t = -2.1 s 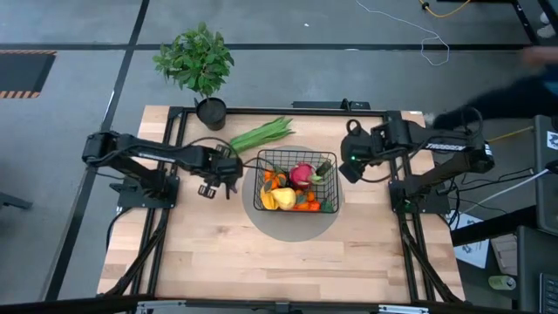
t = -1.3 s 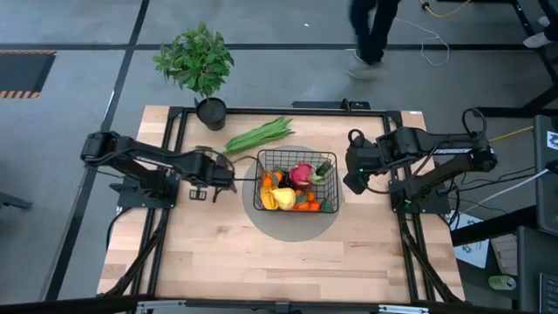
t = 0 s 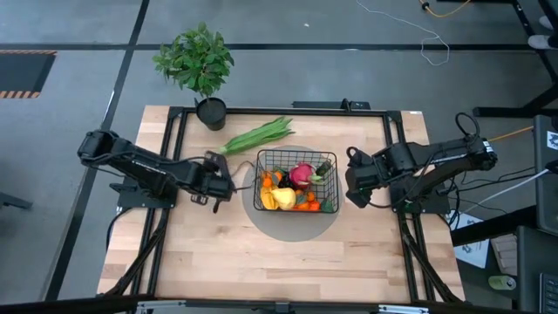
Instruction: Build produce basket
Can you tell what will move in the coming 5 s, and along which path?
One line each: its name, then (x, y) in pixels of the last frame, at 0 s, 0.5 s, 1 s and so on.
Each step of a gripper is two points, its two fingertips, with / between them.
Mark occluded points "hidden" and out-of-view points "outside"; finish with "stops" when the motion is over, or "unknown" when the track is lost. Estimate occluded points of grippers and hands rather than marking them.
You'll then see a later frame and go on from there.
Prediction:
purple eggplant: (226, 173) (226, 173) (226, 173) (226, 173) (227, 175) (227, 178) (225, 183) (237, 178) (267, 176) (281, 182) (283, 187)
robot's left gripper: (216, 169)/(213, 179) (228, 169)/(222, 178) (229, 173)/(224, 182) (230, 173)/(224, 181) (236, 182)/(230, 190) (226, 182)/(224, 188) (221, 182)/(220, 183) (219, 161)/(218, 162) (277, 158)/(278, 159) (297, 176)/(297, 179) (294, 164)/(294, 173)

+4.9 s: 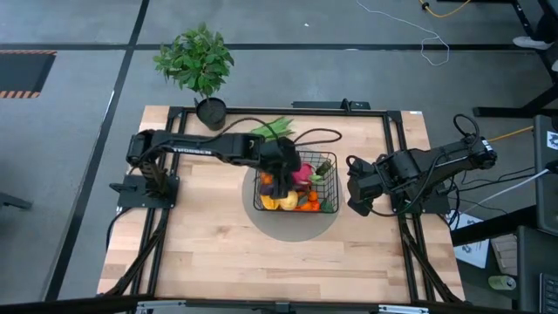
corn in green husk: (258, 136) (258, 136) (258, 136) (258, 136) (255, 133) (257, 133) (257, 134) (259, 135) (258, 132) (280, 144) (298, 174)
robot's left gripper: (296, 169)/(296, 177) (266, 123)/(269, 133) (236, 129)/(238, 138) (228, 140)/(230, 147) (228, 148)/(230, 155) (227, 154)/(228, 161) (225, 152)/(229, 160) (230, 148)/(234, 158) (230, 149)/(231, 150) (243, 140)/(244, 141) (259, 182)/(259, 184)

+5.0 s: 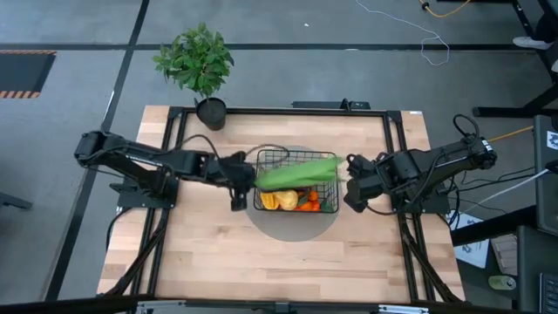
corn in green husk: (298, 174) (303, 180) (303, 179) (303, 180) (303, 184) (304, 188) (303, 192) (303, 195) stops
robot's left gripper: (259, 182)/(259, 184) (266, 187)/(266, 189) (265, 184)/(265, 186) (264, 185)/(264, 187) (264, 186)/(264, 188) (270, 189)/(270, 192) (274, 190)/(274, 198) (272, 188)/(272, 197) (272, 187)/(272, 197) (276, 192)/(276, 202) (277, 195)/(277, 204)
robot's right gripper: (353, 190)/(363, 177) (351, 145)/(366, 135) (327, 175)/(334, 159) (312, 187)/(313, 169) (308, 190)/(308, 176) (314, 190)/(314, 190) (316, 195)/(316, 195) (314, 201)/(314, 201) stops

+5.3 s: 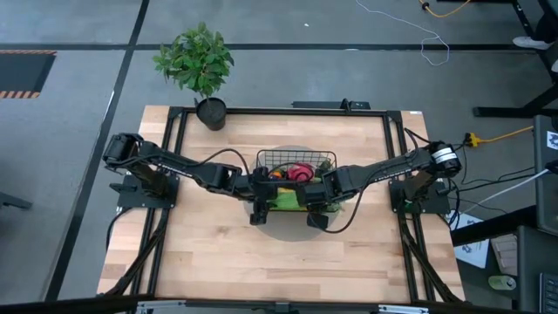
robot's left gripper: (277, 194)/(277, 203) (277, 194)/(277, 202) (280, 186)/(280, 196) (279, 185)/(280, 195) (278, 185)/(278, 195) (278, 185)/(278, 195) (277, 184)/(278, 194) (250, 174)/(251, 184) (212, 159)/(215, 170) (206, 160)/(209, 169) (206, 159)/(210, 168)
robot's right gripper: (310, 205)/(311, 199) (309, 204)/(311, 194) (316, 198)/(319, 188) (323, 196)/(326, 187) (319, 192)/(322, 181) (316, 181)/(320, 170) (315, 178)/(319, 167) (312, 192)/(316, 181) (311, 193)/(315, 183) stops

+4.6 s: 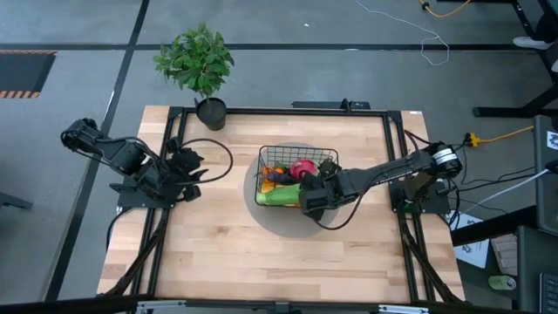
robot's left gripper: (207, 160)/(210, 169) (206, 159)/(210, 168) (199, 153)/(203, 161) (216, 175)/(217, 184) (227, 182)/(226, 190) (228, 175)/(228, 183) (228, 171)/(228, 179) (228, 173)/(228, 180) (228, 173)/(228, 180) (227, 173)/(228, 181) (227, 168)/(228, 176)
robot's right gripper: (311, 192)/(315, 183) (312, 195)/(316, 186) (311, 195)/(315, 185) (314, 194)/(318, 184) (313, 188)/(317, 179) (308, 187)/(312, 177) (287, 189)/(291, 179) (286, 195)/(290, 186) (287, 201)/(290, 191) (289, 204)/(292, 193) (292, 198)/(296, 187)

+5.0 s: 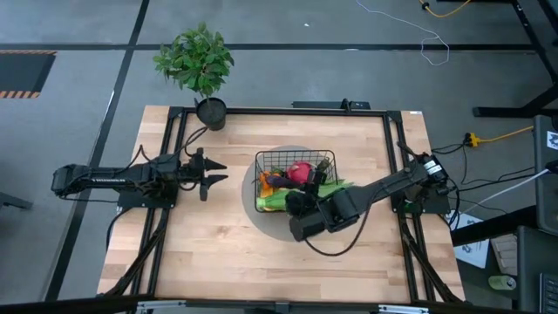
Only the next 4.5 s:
robot's right gripper: (292, 198)/(296, 187) (303, 207)/(307, 196) (313, 211)/(318, 201) (310, 213)/(316, 203) (310, 211)/(316, 202) (327, 175)/(334, 166) (340, 188)/(342, 177) (342, 199)/(338, 189) (342, 200)/(339, 192) (344, 195)/(343, 185)

